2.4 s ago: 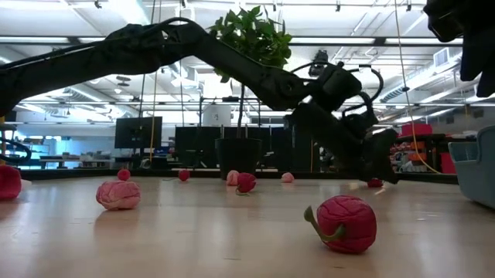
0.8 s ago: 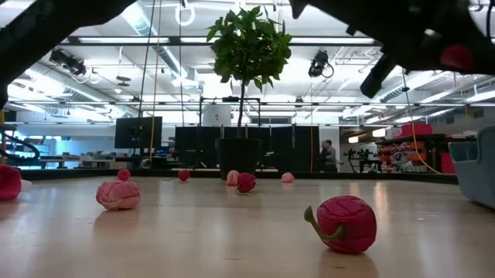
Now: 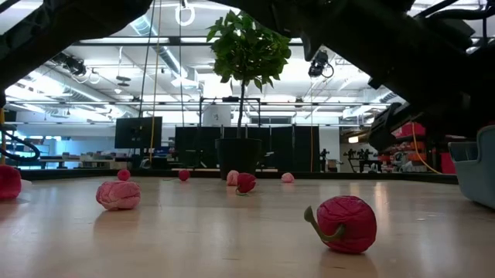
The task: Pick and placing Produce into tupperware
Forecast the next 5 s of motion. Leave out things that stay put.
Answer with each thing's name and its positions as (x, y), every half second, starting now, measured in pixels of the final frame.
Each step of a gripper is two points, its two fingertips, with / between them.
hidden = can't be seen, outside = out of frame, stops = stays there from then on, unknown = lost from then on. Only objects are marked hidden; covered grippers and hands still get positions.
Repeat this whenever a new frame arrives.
pink flower bud: (288, 178) (288, 178) (288, 178) (288, 178) (288, 178) (288, 178) (308, 156) (332, 128) (357, 100) (480, 79) hidden
robot's left gripper: outside outside (367, 48)/(376, 35) (242, 22)/(246, 13) (205, 8)/(208, 2) outside outside stops
robot's right gripper: outside outside outside (343, 66)/(351, 83) (287, 125)/(298, 136) (283, 170)/(296, 175) (278, 183)/(292, 188) (285, 183)/(291, 186) (317, 105)/(321, 112) (493, 88)/outside outside

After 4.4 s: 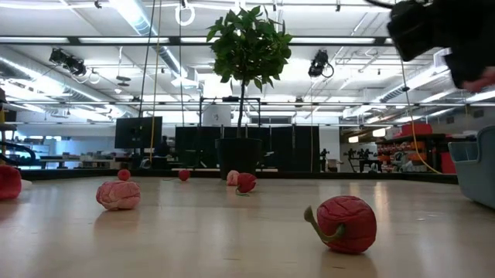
red flower bud with green stem: (345, 224) (345, 224) (345, 224) (345, 224) (345, 224) (344, 223) (345, 224) (343, 224) (316, 216) (365, 175) (473, 93)
robot's right gripper: (474, 82)/(477, 91) outside (421, 99)/(428, 119) (346, 51)/(330, 83) (307, 102)/(264, 126) (334, 229)/(270, 228) (395, 181)/(320, 196) (389, 235)/(325, 231) (329, 229)/(300, 225) (363, 193)/(358, 195) outside

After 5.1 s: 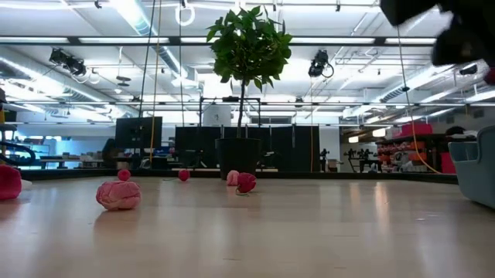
red flower bud: (124, 175) (124, 175) (124, 175) (124, 175) (124, 175) (124, 175) (124, 175) (124, 175) (124, 175) (144, 161) (196, 115)
robot's left gripper: outside outside outside (174, 21)/(177, 16) (119, 56)/(122, 52) (112, 124)/(120, 120) (115, 170)/(130, 166) (117, 184)/(134, 182) (121, 184)/(134, 182) (134, 180)/(145, 177) (207, 109)/(215, 99)
robot's right gripper: outside outside outside/(493, 159) (417, 120)/(409, 133) (387, 123)/(379, 133) (337, 113)/(335, 125) (319, 108)/(320, 121) (319, 108)/(320, 121) (319, 108)/(320, 121) (338, 102)/(340, 119) outside/(483, 123)

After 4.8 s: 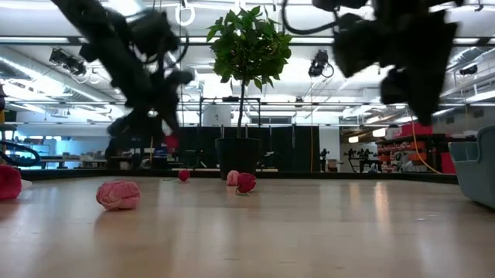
red flower bud: (170, 141) (235, 77) (304, 25) (347, 11) (338, 28) (326, 73) (317, 118) (322, 150) hidden hidden hidden
blue-grey plastic basket: (476, 167) (476, 167) (476, 167) (450, 168) (371, 168) (355, 168) (341, 168) stops
robot's left gripper: (174, 149)/(183, 143) (237, 52)/(244, 36) (316, 47)/(328, 29) (351, 18)/outside (342, 39)/(355, 20) (302, 87)/(317, 73) (319, 130)/(336, 118) (317, 162)/(335, 153) (314, 165)/(340, 150) (301, 104)/(314, 89) (189, 120)/(194, 119)
robot's right gripper: (434, 111)/(427, 126) outside outside outside (435, 169)/(436, 176) (456, 161)/(456, 173) (486, 150)/(484, 165) (486, 153)/(485, 167) (487, 153)/(485, 167) (481, 153)/(480, 166) (462, 153)/(465, 166)

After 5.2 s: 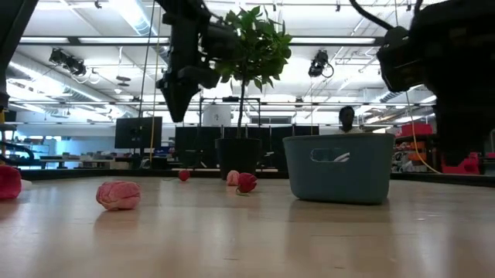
red flower bud: (184, 175) (184, 175) (185, 175) (187, 175) (181, 175) (170, 175) (169, 175) (169, 175) (170, 175) (182, 164) (222, 159)
blue-grey plastic basket: (339, 168) (339, 168) (339, 168) (339, 168) (339, 168) (339, 168) (339, 168) (338, 168) (331, 168) (326, 168) (325, 168)
robot's left gripper: (177, 122)/(180, 122) (189, 134)/(193, 132) (173, 166)/(178, 165) (188, 169)/(194, 169) (188, 179)/(194, 179) (176, 178)/(182, 179) (165, 178)/(173, 179) (169, 179)/(175, 180) (171, 180)/(175, 180) (184, 178)/(187, 176) (277, 73)/(280, 65)
robot's right gripper: (444, 153)/(450, 165) (414, 153)/(424, 164) (407, 151)/(420, 163) (406, 151)/(420, 163) (403, 149)/(419, 162) (403, 149)/(418, 162) (403, 149)/(418, 162) (402, 149)/(418, 162) (389, 148)/(406, 160) (381, 141)/(401, 156) (381, 141)/(401, 156)

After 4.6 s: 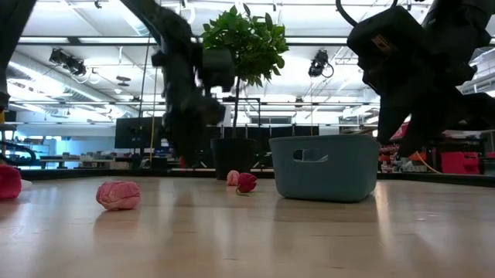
red flower bud: (185, 161) (231, 159) (277, 156) (314, 154) hidden hidden hidden hidden hidden hidden hidden
robot's left gripper: (188, 169)/(191, 168) (296, 45)/(298, 36) (327, 116)/(330, 107) (323, 161)/(333, 146) (334, 123)/(344, 97) (240, 128)/(239, 114) (235, 138)/(240, 130) (241, 141)/(244, 136) (241, 157)/(246, 154) (234, 180)/(243, 181) (229, 170)/(236, 169)
robot's right gripper: (381, 141)/(401, 156) (381, 141)/(401, 156) (383, 143)/(402, 157) (383, 143)/(402, 157) (383, 143)/(403, 157) (385, 143)/(404, 157) (416, 139)/(437, 156) (396, 135)/(418, 151) stops

